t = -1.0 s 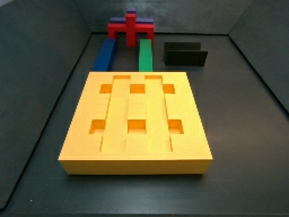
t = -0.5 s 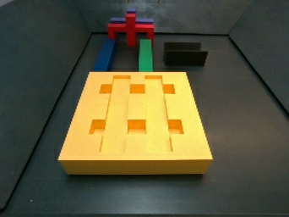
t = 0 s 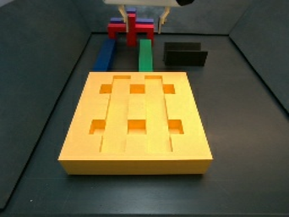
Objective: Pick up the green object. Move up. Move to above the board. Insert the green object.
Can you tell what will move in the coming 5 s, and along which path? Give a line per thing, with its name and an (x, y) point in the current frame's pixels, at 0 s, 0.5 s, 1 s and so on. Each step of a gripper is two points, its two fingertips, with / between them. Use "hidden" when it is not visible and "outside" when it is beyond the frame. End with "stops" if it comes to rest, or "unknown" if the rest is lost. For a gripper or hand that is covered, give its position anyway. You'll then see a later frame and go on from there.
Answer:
green rectangular bar: (145, 56) (145, 56) (145, 56) (144, 56) (141, 56) (138, 55) (137, 54) (138, 49) (136, 17) hidden hidden
robot gripper: (127, 32)/(159, 34) (129, 48)/(159, 49) (125, 55)/(154, 56) (123, 60)/(152, 62) (125, 60)/(149, 62) (130, 59)/(145, 61) (129, 58)/(144, 60) (130, 53)/(146, 55) (127, 21)/(145, 22) outside outside

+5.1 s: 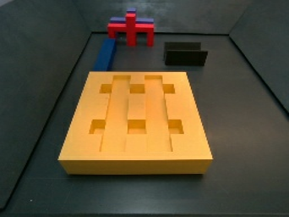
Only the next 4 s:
green rectangular bar: hidden hidden hidden hidden (109, 82) (112, 95) (116, 105) (116, 108) (116, 109)
robot gripper: outside outside outside outside (96, 83)/(124, 83) (101, 94)/(127, 95) (106, 104)/(130, 104) (106, 107)/(130, 107) (105, 109)/(129, 109)

